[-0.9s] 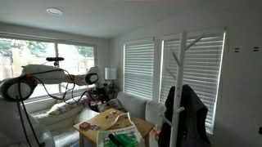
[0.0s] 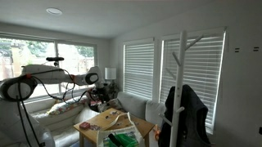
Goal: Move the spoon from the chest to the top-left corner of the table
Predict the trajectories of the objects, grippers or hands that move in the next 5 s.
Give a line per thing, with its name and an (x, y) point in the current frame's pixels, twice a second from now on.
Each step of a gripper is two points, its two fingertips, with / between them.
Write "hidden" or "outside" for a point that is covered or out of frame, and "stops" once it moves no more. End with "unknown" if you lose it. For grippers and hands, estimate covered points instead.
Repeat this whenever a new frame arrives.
gripper: (109, 106)/(104, 104) (115, 116)/(109, 116) (117, 123)/(110, 122) (116, 120)/(110, 122) (115, 126)/(109, 128) (115, 127)/(109, 129) (116, 130)/(111, 132) (119, 132)/(115, 134) (119, 132)/(115, 134) (119, 133)/(118, 133) (119, 130)/(119, 131)

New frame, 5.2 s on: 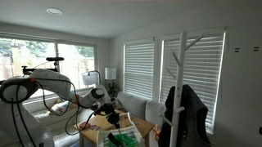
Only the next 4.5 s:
metal spoon: (122, 135) (122, 129) (119, 113) (115, 105) (113, 104) (113, 103) (113, 105) (112, 107) (111, 109) (111, 110)
gripper: (119, 128)/(118, 129) (119, 124)/(118, 124) (116, 105)/(115, 106) (114, 103)/(113, 104) (111, 103)/(111, 104) (114, 105)/(114, 105) (111, 104)/(111, 104) (110, 103)/(109, 104) (109, 109)/(109, 110) (110, 107)/(107, 111)

